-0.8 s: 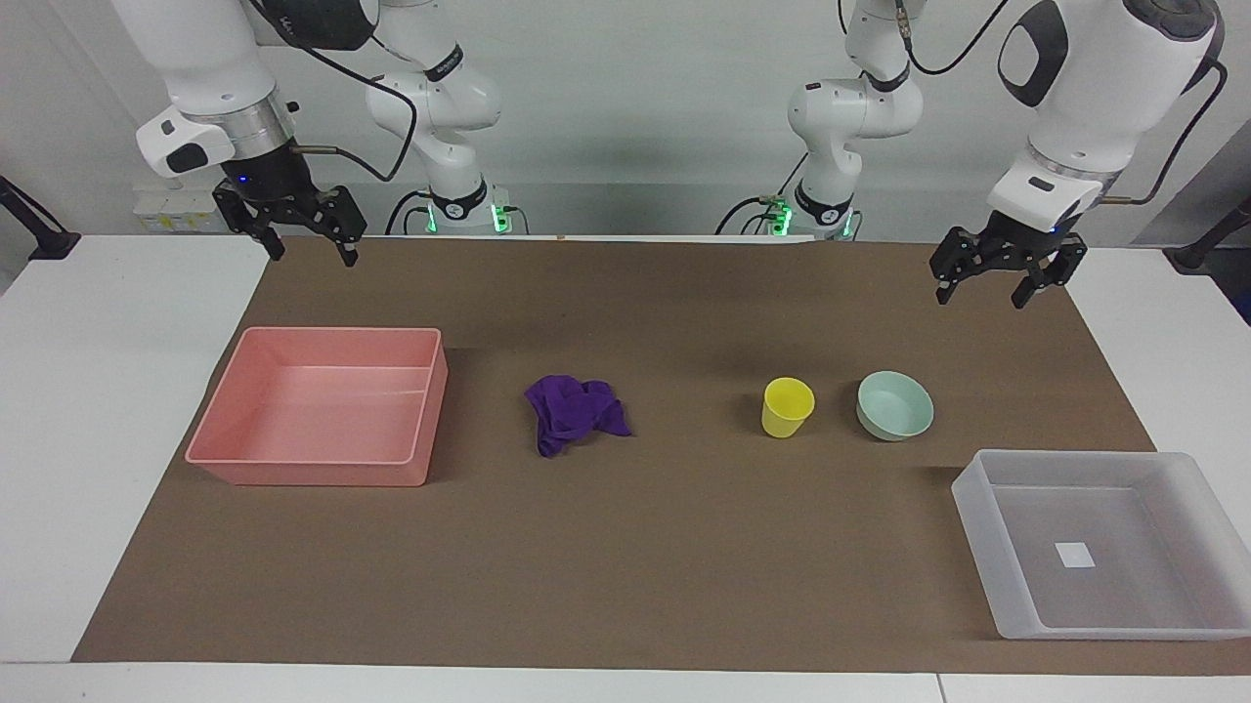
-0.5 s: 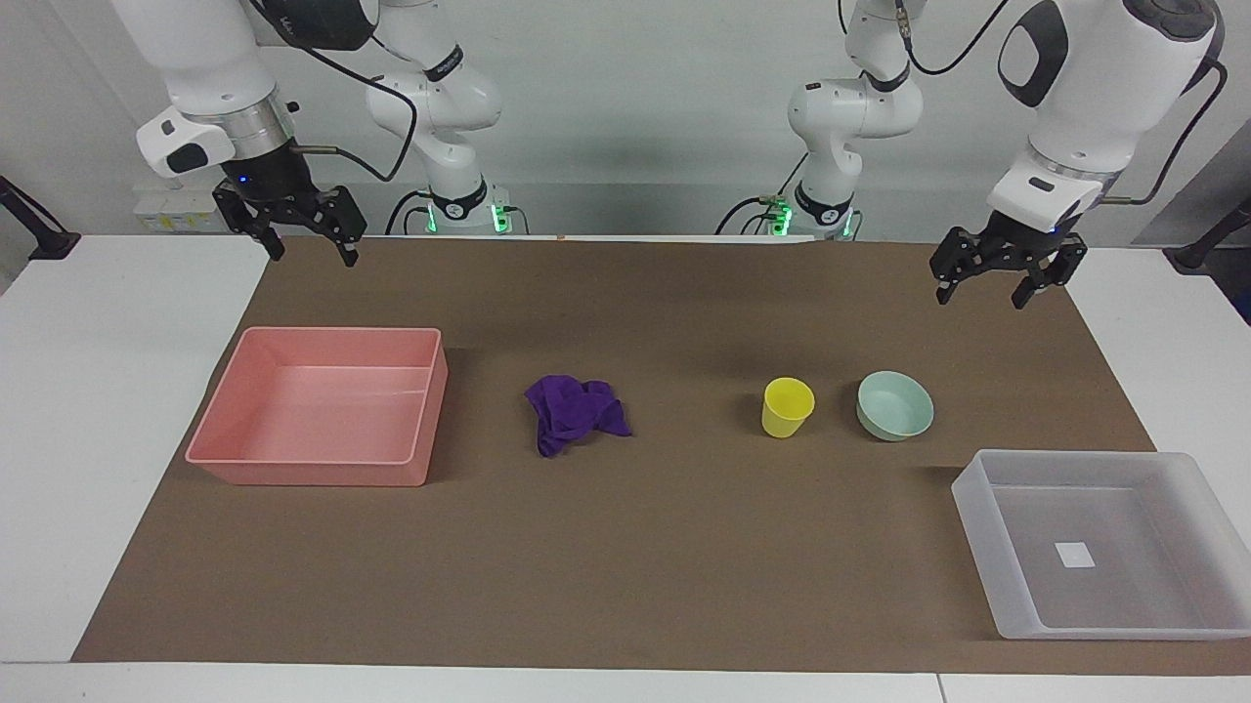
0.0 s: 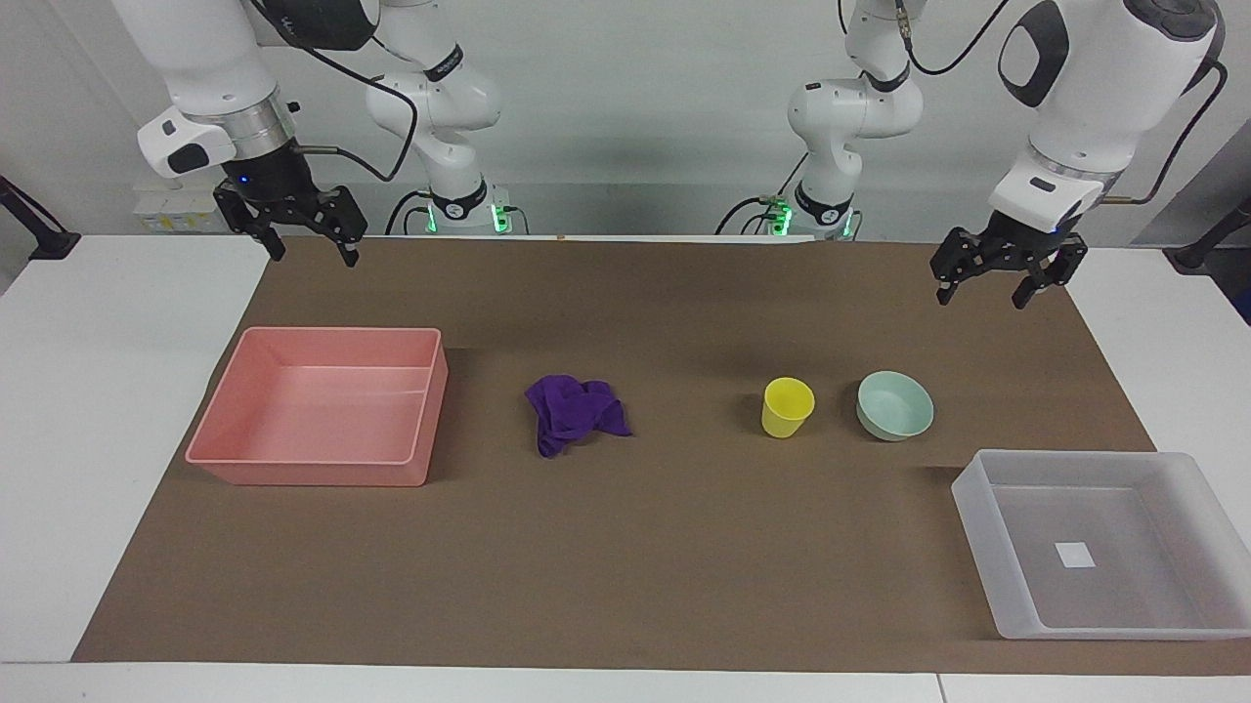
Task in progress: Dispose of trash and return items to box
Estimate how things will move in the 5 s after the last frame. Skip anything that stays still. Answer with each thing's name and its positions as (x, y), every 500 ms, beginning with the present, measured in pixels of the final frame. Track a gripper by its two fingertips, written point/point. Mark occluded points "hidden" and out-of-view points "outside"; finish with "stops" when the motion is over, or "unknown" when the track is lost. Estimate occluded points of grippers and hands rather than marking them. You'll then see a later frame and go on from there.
purple cloth: (575, 412) (575, 412) (575, 412) (576, 413) (573, 415) (561, 405) (522, 373) (347, 385) (342, 406) (351, 419) (354, 419)
mint green bowl: (895, 406) (895, 406) (895, 406) (895, 406) (895, 406) (906, 408) (947, 414) (1052, 466) (1053, 517) (1042, 545) (1037, 544)
robot's left gripper: (946, 300)/(1016, 303) (950, 306)/(1020, 308) (955, 343)/(1020, 342) (925, 392)/(981, 389) (906, 409)/(955, 406) (921, 414)/(927, 413) (983, 413)/(984, 413) (1090, 454)/(1092, 454) (1116, 526)/(1117, 526) (1069, 538)/(1072, 538) (1067, 516)/(1118, 514)
robot's right gripper: (282, 256)/(351, 262) (331, 296)/(399, 297) (482, 384)/(542, 377) (516, 416)/(569, 408) (541, 421)/(562, 418) (549, 400)/(554, 400) (506, 363)/(512, 363) (326, 376)/(331, 376) (327, 404)/(332, 404) (328, 417)/(343, 419) (327, 402)/(381, 408)

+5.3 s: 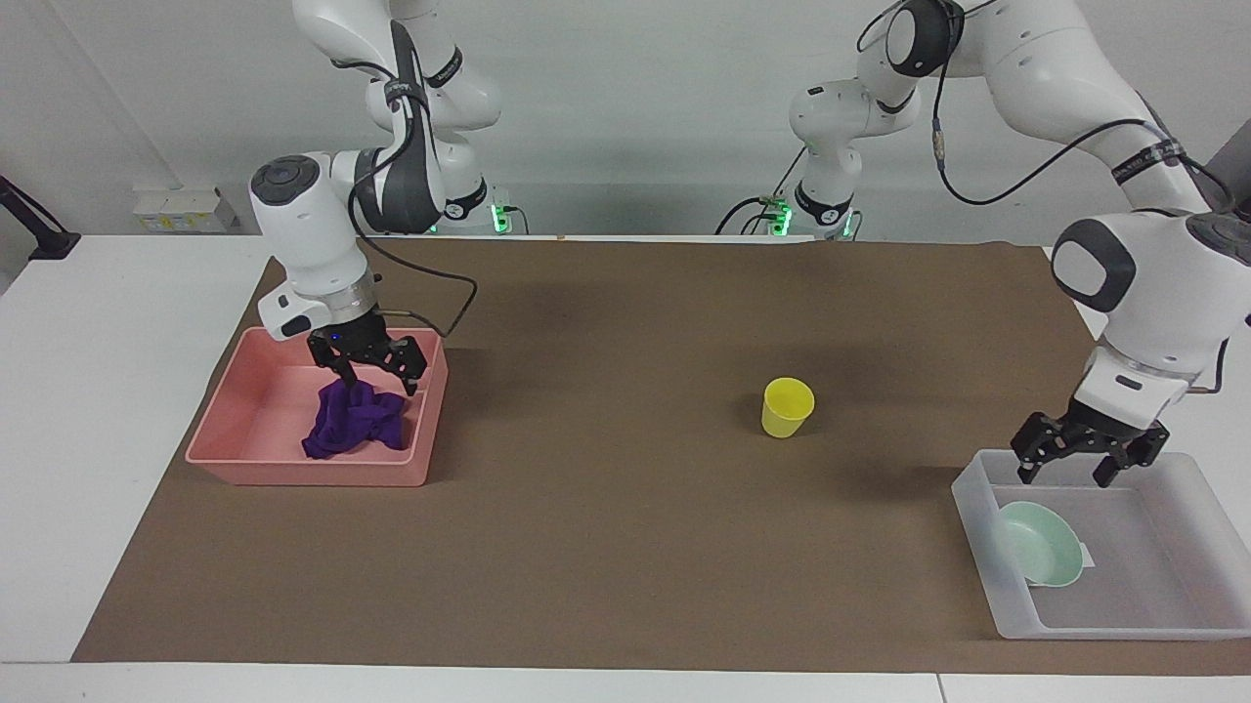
yellow cup: (788, 406) (788, 406) (788, 406) (788, 406) (806, 412) (885, 438) (1037, 479) (1064, 511) (1036, 523) stops
robot's left gripper: (1030, 478)/(1099, 481) (911, 423)/(979, 432) (819, 413)/(879, 424) (791, 408)/(847, 419) (805, 421)/(820, 423) (912, 441)/(913, 441) (1074, 473)/(1076, 473) (1105, 505)/(1106, 505) (1062, 520)/(1073, 519) (1030, 471)/(1093, 466) (946, 370)/(1015, 374)
robot's right gripper: (354, 384)/(410, 391) (314, 302)/(376, 310) (271, 236)/(337, 244) stops

